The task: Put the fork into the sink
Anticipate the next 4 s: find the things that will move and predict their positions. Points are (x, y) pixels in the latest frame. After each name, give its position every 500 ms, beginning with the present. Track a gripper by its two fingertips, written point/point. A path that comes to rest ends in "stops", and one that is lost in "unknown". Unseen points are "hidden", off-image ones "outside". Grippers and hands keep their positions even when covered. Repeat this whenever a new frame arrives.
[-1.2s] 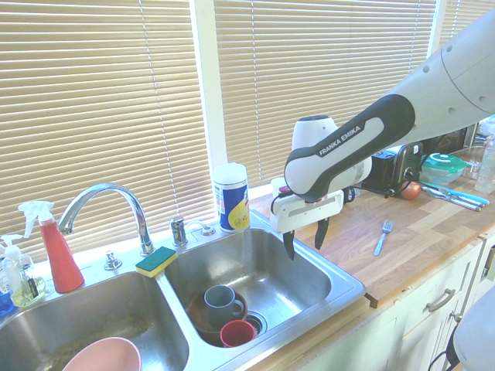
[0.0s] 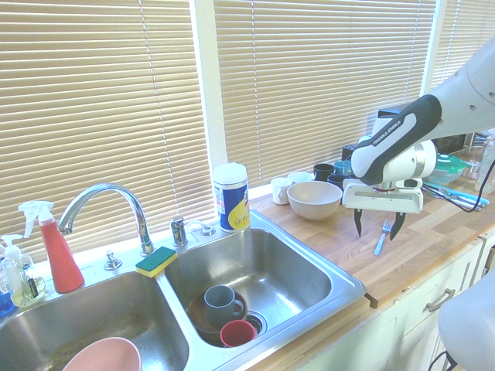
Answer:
blue-handled fork: (383, 237) (383, 237) (383, 237) (378, 237) (375, 234) (336, 221) (292, 225) (280, 262) (268, 300)
robot gripper: (360, 237)/(391, 240) (364, 236)/(391, 239) (368, 235)/(391, 238) (371, 238)/(382, 239) (373, 235)/(378, 236) (333, 221)/(337, 221) (288, 224)/(292, 223) (275, 261)/(279, 259) (262, 298)/(266, 296)

